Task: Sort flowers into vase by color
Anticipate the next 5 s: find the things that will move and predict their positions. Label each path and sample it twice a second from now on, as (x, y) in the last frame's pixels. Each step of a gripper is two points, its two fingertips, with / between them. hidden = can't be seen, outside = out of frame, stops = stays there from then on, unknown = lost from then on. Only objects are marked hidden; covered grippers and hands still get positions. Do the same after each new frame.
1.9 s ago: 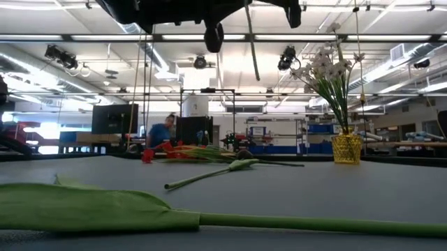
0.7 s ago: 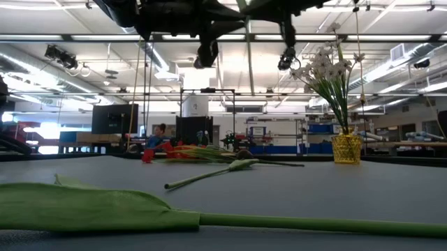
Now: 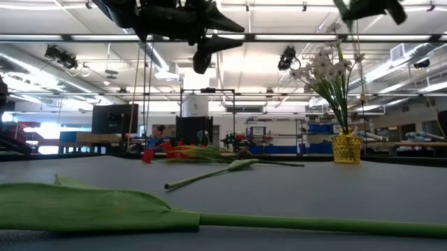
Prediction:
yellow tulip: (348, 27) (379, 41) (367, 56) (350, 72) (346, 89) (353, 98) (362, 100) stops
robot's left gripper: (242, 43)/(244, 31) (238, 55)/(241, 45) (235, 61)/(239, 52) (230, 73)/(235, 63) (228, 77)/(233, 68) (222, 85)/(227, 77) (189, 101)/(197, 95) (161, 104)/(172, 99) (160, 100)/(170, 94) (154, 84)/(159, 77) (155, 71)/(155, 63)
robot's right gripper: (341, 21)/(341, 22) (378, 27)/(378, 28) (370, 40)/(371, 40) (345, 54)/(346, 54) (341, 76)/(345, 76) (353, 87)/(362, 88) (355, 88)/(368, 91) (364, 94)/(377, 99) (368, 81)/(382, 90) (300, 70)/(313, 86) (246, 74)/(261, 88)

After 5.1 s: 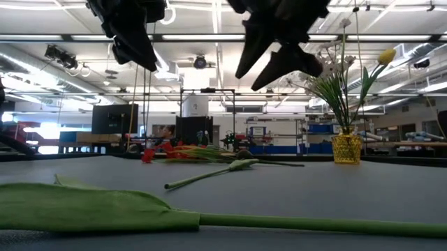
red flower bunch: (210, 155) (210, 155) (210, 155) (210, 155) (210, 155) (210, 155) (211, 155) (221, 86) (232, 17) hidden hidden
robot's left gripper: (154, 71)/(154, 63) (149, 73)/(147, 65) (159, 71)/(158, 63) (169, 69)/(170, 60) (171, 67)/(172, 59) (173, 69)/(175, 60) (174, 71)/(178, 63) (173, 70)/(177, 62) (200, 32)/(199, 19) outside outside
robot's right gripper: (240, 77)/(255, 89) (219, 91)/(233, 97) (226, 102)/(237, 106) (230, 121)/(239, 120) (232, 126)/(244, 126) (227, 150)/(238, 150) (231, 164)/(236, 164) (229, 117)/(229, 118) (239, 24)/(239, 24) outside outside

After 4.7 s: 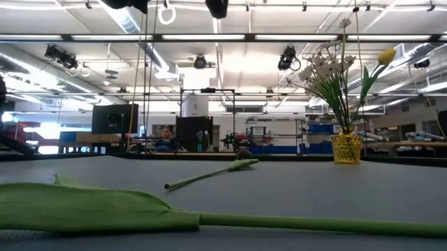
red flower bunch: hidden hidden hidden hidden hidden (254, 2) (253, 3) (270, 5) (290, 6) hidden hidden
robot's left gripper: outside outside outside outside outside outside outside (256, 3)/(256, 1) (247, 45)/(248, 31) stops

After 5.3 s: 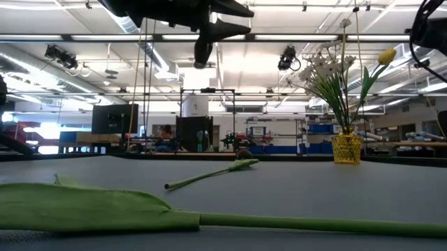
red flower bunch: hidden hidden hidden hidden hidden hidden hidden hidden hidden (43, 144) (127, 69)
robot's left gripper: (250, 30)/(253, 16) (250, 31)/(253, 17) (247, 40)/(251, 26) (232, 71)/(238, 58) (200, 89)/(209, 77) (80, 76)/(94, 66) outside outside outside outside (145, 66)/(145, 65)

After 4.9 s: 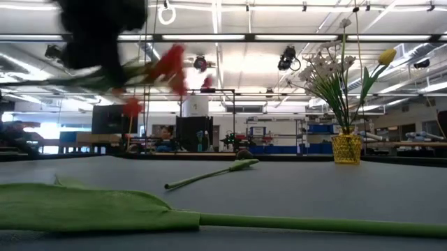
red flower bunch: (119, 79) (180, 3) hidden hidden hidden hidden hidden hidden hidden hidden hidden
robot's left gripper: (121, 87)/(122, 86) outside outside outside outside outside outside outside outside outside outside

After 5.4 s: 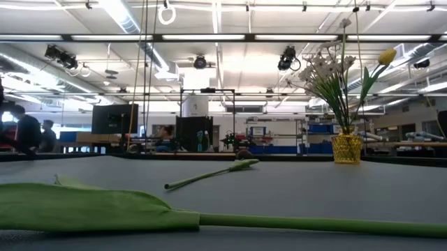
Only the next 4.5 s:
robot's left gripper: outside outside outside (226, 8)/outside outside outside outside outside outside outside

